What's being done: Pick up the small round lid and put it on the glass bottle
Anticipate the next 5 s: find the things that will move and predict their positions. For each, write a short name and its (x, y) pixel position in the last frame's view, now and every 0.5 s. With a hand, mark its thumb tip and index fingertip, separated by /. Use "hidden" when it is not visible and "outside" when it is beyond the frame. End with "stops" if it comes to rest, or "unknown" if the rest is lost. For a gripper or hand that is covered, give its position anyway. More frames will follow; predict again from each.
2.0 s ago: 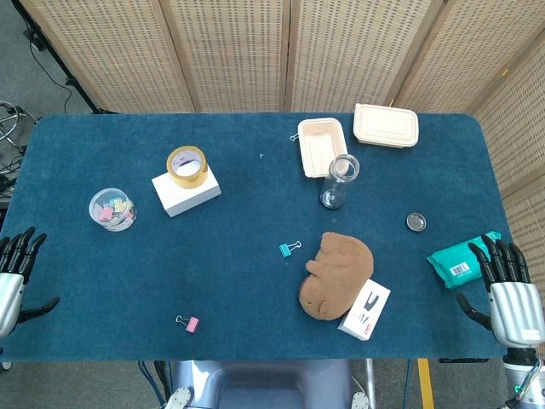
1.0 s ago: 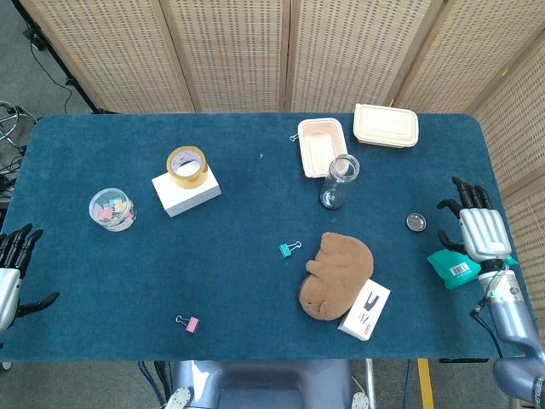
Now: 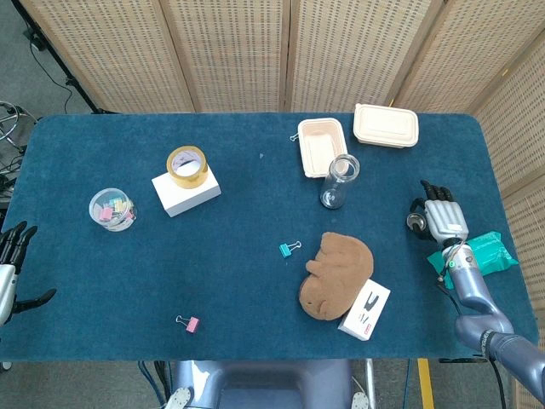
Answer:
small round metal lid: (416, 222) (416, 222) (416, 222) (416, 222) (416, 223) (418, 222) (419, 214) (419, 193) (412, 163) (382, 149) (346, 151)
right robot hand: (415, 225)/(412, 210) (418, 227)/(416, 211) (422, 226)/(420, 213) (422, 225)/(421, 215) (421, 225)/(421, 216) (421, 223)/(422, 215) (422, 217)/(423, 208) (423, 194)/(423, 187) (417, 164)/(417, 157) (386, 149)/(386, 142) (350, 151)/(349, 144)

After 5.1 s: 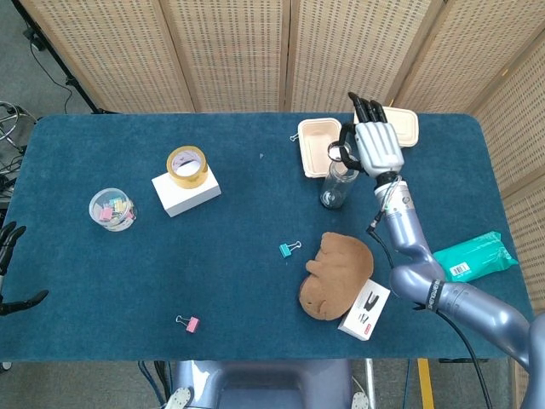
small round metal lid: (339, 151) (342, 163) stops
right robot hand: (342, 152)/(341, 144) (344, 160)/(343, 154) (348, 163)/(347, 156) (346, 164)/(344, 158) (345, 164)/(344, 158) (345, 166)/(342, 160) (347, 163)/(342, 159) (346, 172)/(337, 158) (353, 178)/(344, 165) (355, 182)/(345, 169) (353, 184)/(344, 169)

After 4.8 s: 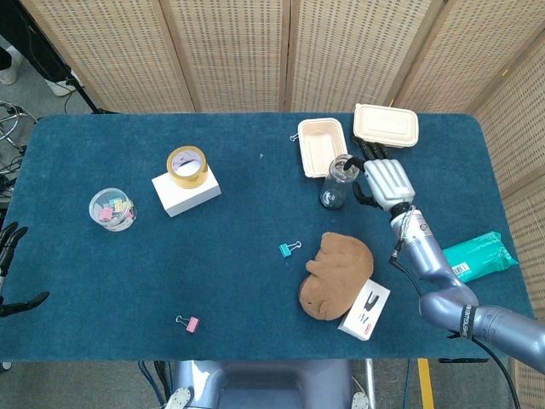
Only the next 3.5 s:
right robot hand: (354, 183)/(345, 169) (352, 186)/(341, 170) (351, 186)/(341, 175) (351, 186)/(342, 175) (351, 182)/(341, 172) (356, 178)/(346, 164) (396, 214)/(397, 171) (425, 241)/(435, 177)

